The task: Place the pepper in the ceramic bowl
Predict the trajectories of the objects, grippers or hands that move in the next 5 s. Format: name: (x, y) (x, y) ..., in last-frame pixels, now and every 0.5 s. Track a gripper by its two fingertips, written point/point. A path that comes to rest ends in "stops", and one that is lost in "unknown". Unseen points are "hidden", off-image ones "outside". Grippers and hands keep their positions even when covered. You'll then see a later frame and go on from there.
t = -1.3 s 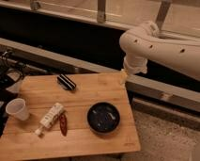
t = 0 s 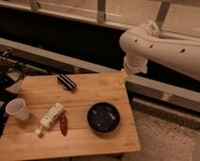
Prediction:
robot's right gripper: (121, 83)/(142, 71) (121, 83)/(142, 71) (120, 83)/(141, 71) (114, 83)/(133, 70) (106, 84)/(125, 69) (100, 86)/(118, 70) (91, 86)/(107, 69) (86, 88)/(102, 70) (83, 88)/(98, 71) (72, 97)/(87, 81) (70, 99)/(85, 82)

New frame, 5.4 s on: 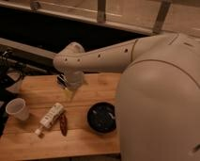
red chili pepper: (63, 124) (63, 124) (63, 124) (63, 124) (63, 124) (63, 124) (63, 124) (64, 123) (65, 120) (66, 118) (67, 115)
robot's right gripper: (69, 102)/(84, 85) (66, 103)/(82, 88) (60, 108)/(74, 94) (58, 109)/(73, 95) (57, 111)/(72, 96) (58, 114)/(71, 97) (60, 126)/(72, 108) (57, 125)/(69, 108) (52, 128)/(64, 111) (52, 129)/(69, 115) (55, 130)/(73, 118)

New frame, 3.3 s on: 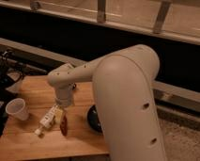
red chili pepper: (63, 124) (64, 122) (66, 119) (67, 116) (68, 113) (69, 110) (70, 108) (71, 105) (72, 102) (73, 99) (74, 96)
white labeled bottle: (51, 118) (50, 118) (50, 118) (49, 118) (49, 118) (49, 118) (48, 118) (48, 117) stops
robot's right gripper: (58, 124)/(70, 107) (56, 125)/(67, 108) (50, 130)/(65, 114) (54, 130)/(73, 117) (54, 130)/(72, 118) (60, 127)/(66, 123) (59, 120)/(60, 119) (59, 118)/(60, 117) (59, 116)/(60, 115) (60, 111)/(61, 111) (72, 98)/(73, 97)

